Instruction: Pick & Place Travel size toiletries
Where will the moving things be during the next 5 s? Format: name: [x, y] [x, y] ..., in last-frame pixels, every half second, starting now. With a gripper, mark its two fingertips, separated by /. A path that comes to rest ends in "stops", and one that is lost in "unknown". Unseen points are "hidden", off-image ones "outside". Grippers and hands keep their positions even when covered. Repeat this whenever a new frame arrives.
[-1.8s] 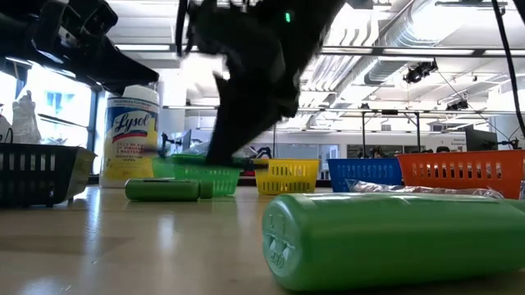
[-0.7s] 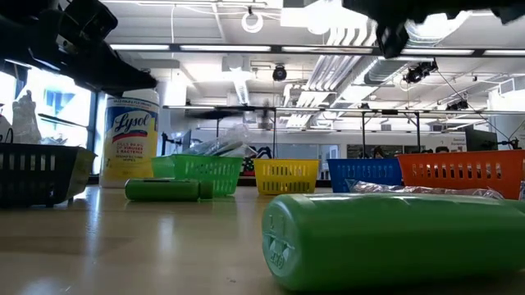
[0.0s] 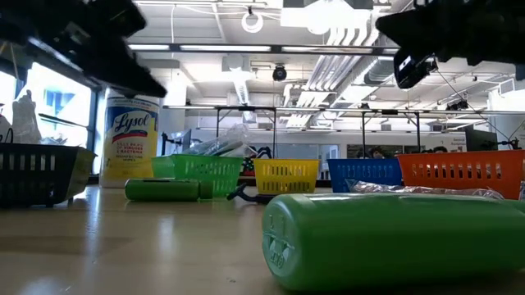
dark blue razor: [260, 197] [260, 197] [260, 197] [263, 197] [279, 165] [318, 86] [332, 56] [324, 94] [341, 120] [358, 138] [358, 150]
robot's left gripper: [166, 93]/[166, 93] [253, 115]/[248, 113] [282, 188]/[277, 192] [278, 206]/[273, 209] [280, 207]/[279, 208] [319, 99]/[319, 99] [331, 64]/[331, 64] [318, 94]/[318, 94] [343, 119]/[342, 120] [362, 138]/[361, 139] [360, 157]/[359, 158]
robot's right gripper: [375, 24]/[375, 24] [391, 42]/[391, 43] [399, 35]/[399, 35] [399, 35]/[399, 35] [398, 36]/[398, 36] [399, 36]/[398, 36] [416, 9]/[416, 9] outside outside stops

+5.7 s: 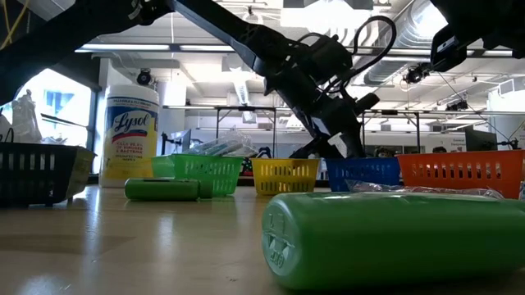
robot's left gripper: [364, 166]/[357, 173] [369, 157]/[357, 168] [335, 126]/[323, 132] [235, 24]/[235, 24] outside [171, 34]/[171, 34] [163, 71]/[163, 71] [160, 84]/[160, 84] [157, 96]/[157, 96] [158, 89]/[158, 89] [157, 87]/[157, 87]
robot's right gripper: outside outside outside [426, 2]/[426, 3] [425, 5]/[425, 6] [424, 9]/[424, 9] [395, 44]/[395, 44] [388, 57]/[388, 57] [386, 61]/[386, 61] [386, 61]/[386, 61] [390, 59]/[390, 60]

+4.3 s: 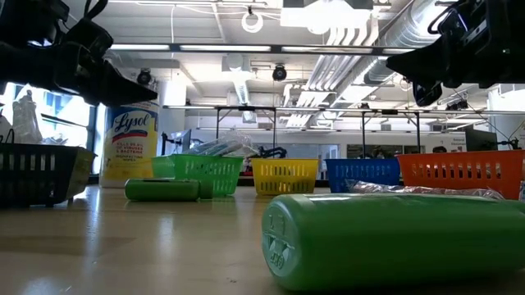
green travel bottle: [168, 189] [168, 189] [168, 189] [168, 189] [168, 189] [171, 188] [176, 188] [186, 177] [231, 111] [273, 70] [285, 117]
robot's left gripper: [157, 97]/[157, 97] [158, 89]/[158, 89] [165, 85]/[165, 85] [176, 117]/[173, 109] [167, 164]/[165, 163] [160, 177]/[156, 179] [163, 194]/[159, 200] [165, 195]/[161, 199] [205, 138]/[202, 134] [268, 69]/[272, 63] [270, 131]/[279, 125]
robot's right gripper: [386, 62]/[386, 62] [388, 61]/[388, 61] [390, 62]/[389, 62] [388, 72]/[388, 73] [390, 69]/[389, 70] [390, 66]/[389, 67] [390, 65]/[390, 65] [390, 64]/[390, 64] [392, 58]/[392, 59] stops

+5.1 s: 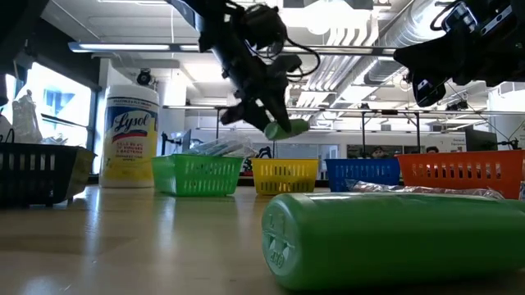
green travel bottle: [286, 129] [276, 143] [274, 147] [282, 160] hidden hidden hidden hidden hidden hidden hidden
robot's left gripper: [275, 138]/[284, 131] [268, 151]/[279, 146] [262, 156]/[278, 150] [262, 155]/[280, 147] [256, 107]/[267, 94] outside [137, 9]/[137, 9] [123, 75]/[123, 75] [121, 85]/[121, 85] [121, 85]/[121, 85] [128, 83]/[128, 83]
robot's right gripper: [394, 54]/[394, 54] [394, 54]/[394, 54] [394, 48]/[394, 48] [396, 45]/[395, 45] [397, 43]/[397, 43] [397, 43]/[397, 43] [393, 50]/[393, 50] [392, 64]/[392, 64] [383, 54]/[382, 54] [441, 78]/[440, 79] [423, 148]/[420, 162]

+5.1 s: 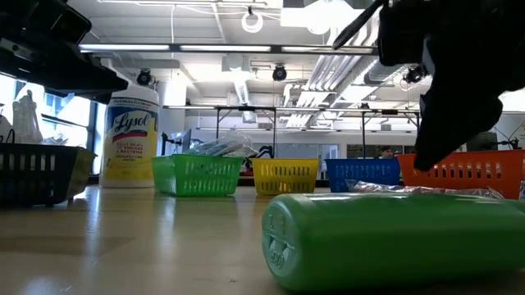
plastic-wrapped red toothbrush: [424, 195] [424, 195] [423, 195] [415, 196] [407, 197] [405, 197] [405, 197] [402, 197] [368, 196] [322, 194] [297, 156]
robot's right gripper: [421, 153]/[420, 168] [397, 135]/[401, 145] [425, 188]/[427, 186] [400, 195]/[410, 189] [398, 207]/[404, 201] [376, 122]/[372, 124] [390, 163]/[400, 159] [394, 204]/[408, 198] [359, 214]/[368, 212] [342, 203]/[343, 201] [305, 155]/[305, 155]

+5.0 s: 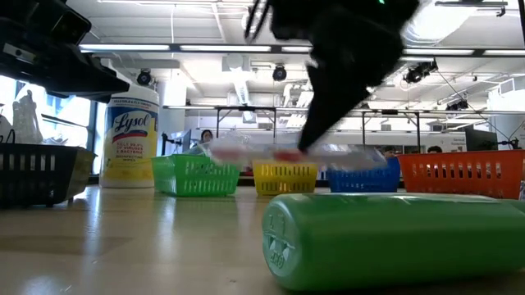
plastic-wrapped red toothbrush: [297, 156] [244, 101] [229, 121] [223, 132] [224, 138] [225, 144] stops
robot's left gripper: [129, 85]/[129, 85] [126, 83]/[126, 83] [126, 84]/[126, 84] [125, 84]/[125, 84] [126, 84]/[126, 84] [124, 90]/[124, 90] [124, 90]/[124, 90] [126, 86]/[126, 86] [126, 86]/[126, 86] [130, 80]/[130, 80] [143, 21]/[143, 21]
robot's right gripper: [305, 155]/[305, 155] [252, 95]/[253, 95] [230, 98]/[230, 98] [223, 129]/[223, 129] [219, 145]/[222, 144] [199, 70]/[209, 74] outside outside outside outside [403, 1]/[403, 1]

